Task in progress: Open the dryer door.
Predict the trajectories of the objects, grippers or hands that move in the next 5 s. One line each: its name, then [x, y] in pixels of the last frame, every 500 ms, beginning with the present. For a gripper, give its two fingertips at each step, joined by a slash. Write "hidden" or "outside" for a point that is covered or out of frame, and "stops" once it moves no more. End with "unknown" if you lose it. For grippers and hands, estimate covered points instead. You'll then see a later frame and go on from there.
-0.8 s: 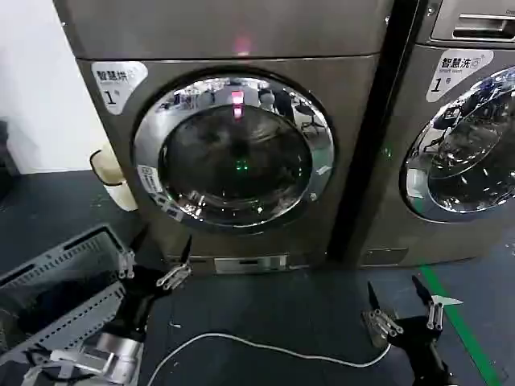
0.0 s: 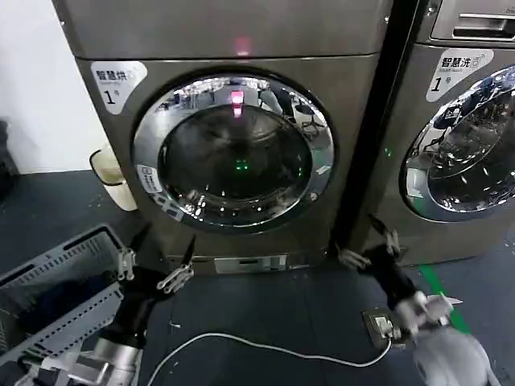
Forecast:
round chrome-rimmed dryer door: [234, 150] [234, 150] [234, 150] [234, 150] [234, 150] [234, 150] [234, 150] [234, 150] [231, 155] [229, 168] [230, 177]
left gripper: [150, 223]/[195, 236] [142, 227]/[188, 238] [133, 232]/[179, 244] [126, 236]/[173, 250] [119, 240]/[167, 253] [115, 242]/[164, 255] [113, 243]/[163, 256] [105, 243]/[157, 254] [57, 239]/[109, 250] [30, 220]/[81, 228] [44, 203]/[93, 213]
right gripper: [332, 240]/[369, 215] [281, 202]/[312, 179] [233, 198]/[259, 170] [201, 198]/[223, 169] [177, 193]/[198, 166] [161, 189]/[181, 163] [150, 190]/[169, 163] [141, 198]/[160, 168] [143, 221]/[158, 187] [157, 252]/[163, 212] [185, 275]/[182, 232]

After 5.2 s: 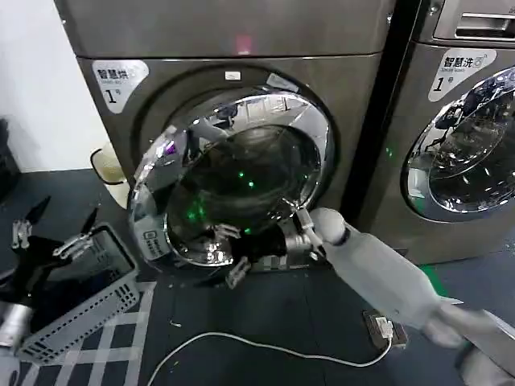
round chrome-rimmed dryer door: [230, 181] [230, 183] [231, 183] [251, 206] [285, 229] [374, 243] [425, 229] [431, 205] [429, 199] stops
left gripper: [50, 195]/[97, 207] [67, 175]/[109, 189] [117, 150]/[148, 179] [181, 172]/[204, 204] [244, 191]/[262, 226] [308, 197]/[329, 237] [366, 206]/[389, 246] [394, 202]/[413, 244] [358, 207]/[382, 247] [266, 220]/[281, 259] [170, 240]/[169, 266]
right gripper: [196, 284]/[190, 240] [239, 329]/[229, 271] [299, 378]/[296, 307] outside outside outside outside outside outside outside outside

